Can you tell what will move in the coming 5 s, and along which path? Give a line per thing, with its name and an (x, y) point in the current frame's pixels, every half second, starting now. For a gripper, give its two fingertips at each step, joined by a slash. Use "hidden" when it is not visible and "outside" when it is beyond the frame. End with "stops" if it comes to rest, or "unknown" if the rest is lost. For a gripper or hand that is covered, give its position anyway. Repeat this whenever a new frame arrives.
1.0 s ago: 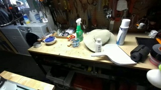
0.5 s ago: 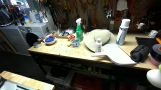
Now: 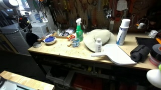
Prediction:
small round metal tin: (37, 45) (37, 45) (37, 45) (37, 45) (37, 45) (37, 45) (39, 46) (43, 47) (49, 47) (52, 46) (57, 46)
gripper: (31, 32)/(26, 32) (38, 41)/(33, 41) (39, 41)/(35, 40) (38, 42)/(33, 40) (40, 44)/(35, 42) (40, 45)/(37, 43) (44, 48)/(41, 46) (48, 49)/(46, 47) (51, 49)/(52, 47) (53, 48)/(54, 45) (58, 49)/(60, 46)

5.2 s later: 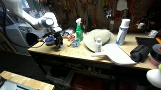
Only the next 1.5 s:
small round metal tin: (60, 46) (63, 43) stops
gripper: (60, 48)/(62, 45) (63, 46)/(65, 43) (62, 45)/(65, 42) (57, 43)/(58, 40)

